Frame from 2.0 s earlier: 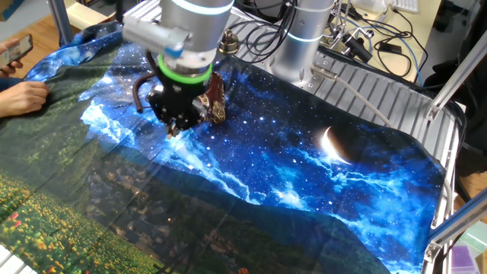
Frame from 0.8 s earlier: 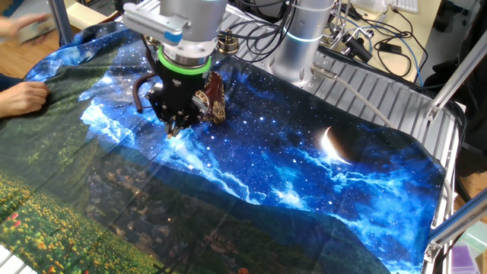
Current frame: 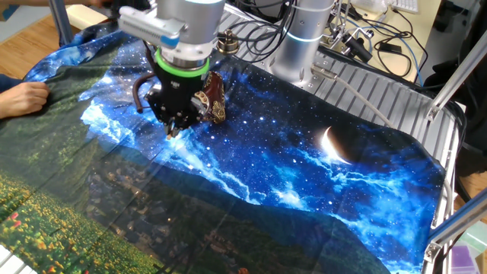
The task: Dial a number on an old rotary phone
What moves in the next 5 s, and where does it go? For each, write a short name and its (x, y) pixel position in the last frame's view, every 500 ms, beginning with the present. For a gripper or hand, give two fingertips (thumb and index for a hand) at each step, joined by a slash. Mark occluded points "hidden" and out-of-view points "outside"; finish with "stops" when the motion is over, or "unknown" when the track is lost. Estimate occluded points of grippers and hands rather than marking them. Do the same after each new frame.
hand on the left: (43, 86)/(48, 91) (42, 86)/(47, 91) (41, 86)/(46, 91) (40, 85)/(45, 90) (40, 85)/(45, 90) (40, 85)/(45, 90) (41, 85)/(45, 90) (41, 86)/(46, 91) (42, 87)/(46, 92) (54, 89)/(60, 96) (113, 94)/(122, 113)
hand on the right: (99, 2)/(111, 2) (79, 35)/(90, 36) (60, 68)/(69, 70) (47, 80)/(55, 88) (48, 81)/(55, 88) (48, 81)/(55, 88) (55, 81)/(64, 85) (83, 75)/(96, 72) (145, 55)/(158, 48) (151, 75)/(166, 68) (155, 79)/(169, 71)

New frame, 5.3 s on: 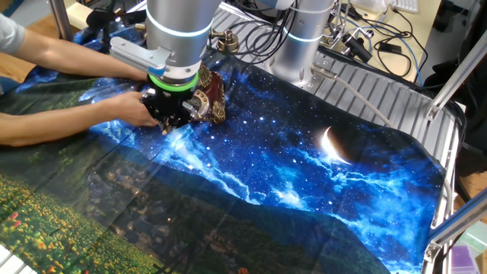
small wooden stick: (170, 122) (170, 122) (168, 119) (168, 113) (168, 106) (168, 100) (169, 98) (170, 97) (171, 95) stops
hand on the left: (148, 97)/(159, 123) (149, 97)/(160, 123) (148, 96)/(157, 122) (148, 96)/(160, 118) (148, 96)/(162, 114) (148, 97)/(164, 110) (148, 96)/(163, 105) (148, 96)/(161, 99) (148, 95)/(160, 94) (147, 88)/(157, 96) (145, 86)/(157, 97)
hand on the right: (157, 81)/(171, 73) (157, 81)/(171, 73) (155, 78)/(170, 72) (156, 77)/(171, 72) (157, 76)/(171, 72) (157, 75)/(172, 72) (156, 79)/(171, 74) (153, 85)/(169, 77) (151, 89)/(167, 79) (155, 94)/(169, 82) (156, 96)/(170, 83)
gripper: (168, 129)/(165, 128) (169, 128)/(166, 126) (166, 123)/(164, 122) (163, 112)/(161, 111) (166, 107)/(163, 106) (169, 106)/(166, 105) (170, 105)/(168, 104) stops

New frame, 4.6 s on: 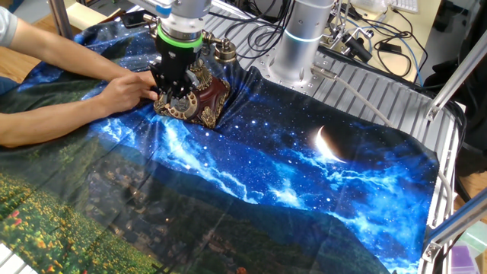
small wooden stick: (172, 94) (175, 96) (177, 97) (181, 100) (184, 103) (185, 105) (185, 107) (187, 111) (187, 113) stops
hand on the left: (147, 87)/(157, 97) (145, 85)/(158, 97) (142, 84)/(158, 97) (142, 84)/(158, 97) (142, 84)/(159, 97) (140, 82)/(159, 97) (138, 81)/(160, 97) (136, 78)/(143, 85) (135, 77)/(138, 81) stops
gripper: (172, 103)/(170, 102) (174, 103)/(172, 102) (180, 105)/(177, 104) (181, 108)/(179, 107) (184, 110)/(182, 109) (185, 114)/(183, 112) (186, 117)/(184, 116) (187, 121)/(185, 119) (186, 124)/(184, 122) stops

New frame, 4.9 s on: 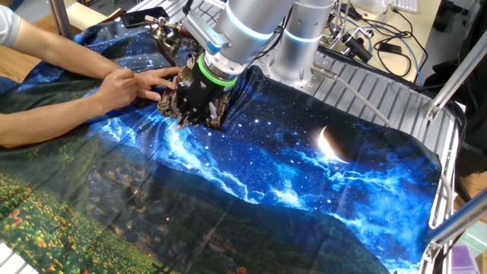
small wooden stick: (186, 116) (186, 117) (186, 118) (185, 126) (186, 128) (186, 131) (184, 134) (185, 134) (185, 135) (183, 147) (182, 155)
hand on the left: (133, 75)/(137, 80) (133, 74)/(137, 79) (132, 74)/(136, 78) (131, 73)/(135, 77) (131, 73)/(135, 77) (131, 73)/(135, 78) (131, 75)/(137, 80) (131, 78)/(140, 84) (132, 81)/(142, 88) (128, 82)/(139, 91) (126, 82)/(137, 91)
hand on the right: (160, 99)/(176, 88) (160, 99)/(176, 88) (160, 99)/(177, 88) (160, 99)/(177, 88) (160, 99)/(177, 88) (160, 99)/(176, 87) (157, 97)/(171, 85) (151, 92)/(164, 82) (145, 88)/(157, 79) (122, 83)/(131, 75) (108, 81)/(116, 74)
gripper: (186, 126)/(184, 124) (185, 125)/(183, 124) (183, 128)/(182, 126) (184, 137)/(183, 135) (184, 137)/(183, 135) (180, 142)/(178, 140) (182, 140)/(180, 138) (182, 140)/(181, 139) (179, 143)/(177, 142) (177, 143)/(175, 141) (174, 151)/(164, 142)

